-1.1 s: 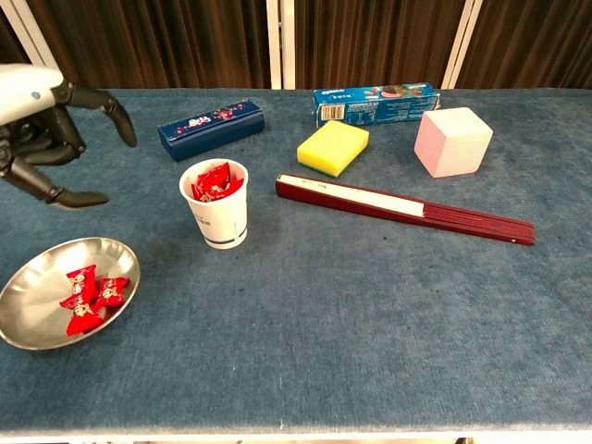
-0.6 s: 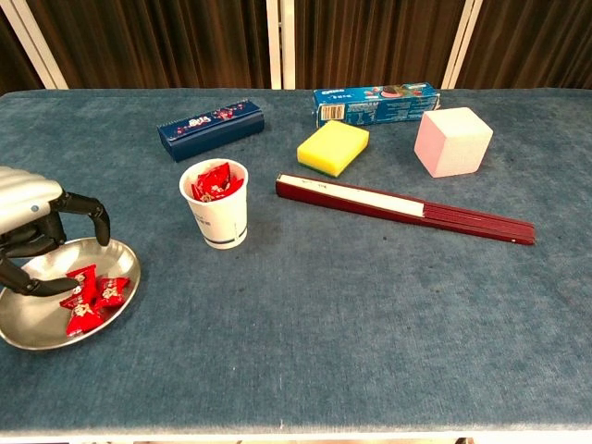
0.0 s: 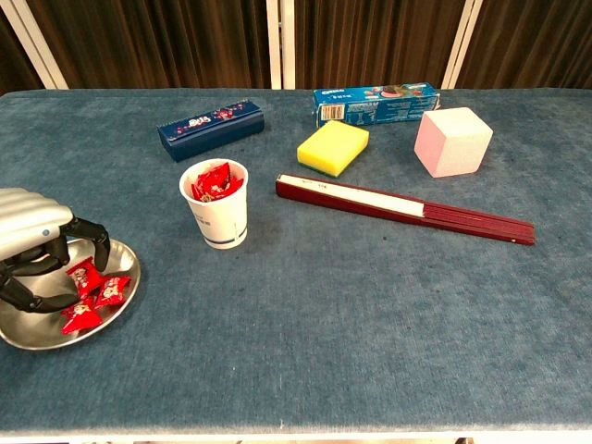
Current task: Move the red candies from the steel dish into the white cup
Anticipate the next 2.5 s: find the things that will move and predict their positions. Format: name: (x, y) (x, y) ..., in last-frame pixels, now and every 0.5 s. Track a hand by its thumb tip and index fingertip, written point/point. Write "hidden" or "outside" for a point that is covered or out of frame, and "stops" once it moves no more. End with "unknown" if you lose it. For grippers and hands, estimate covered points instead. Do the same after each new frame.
red wrapped candy: (86, 277) (79, 277) (124, 142) (198, 146) (211, 166) (209, 166)
robot hand: (78, 298)/(100, 269) (81, 290)/(91, 269) (128, 154)/(135, 130) (202, 154)/(207, 135) (184, 161)/(195, 142) (62, 131)/(77, 85)

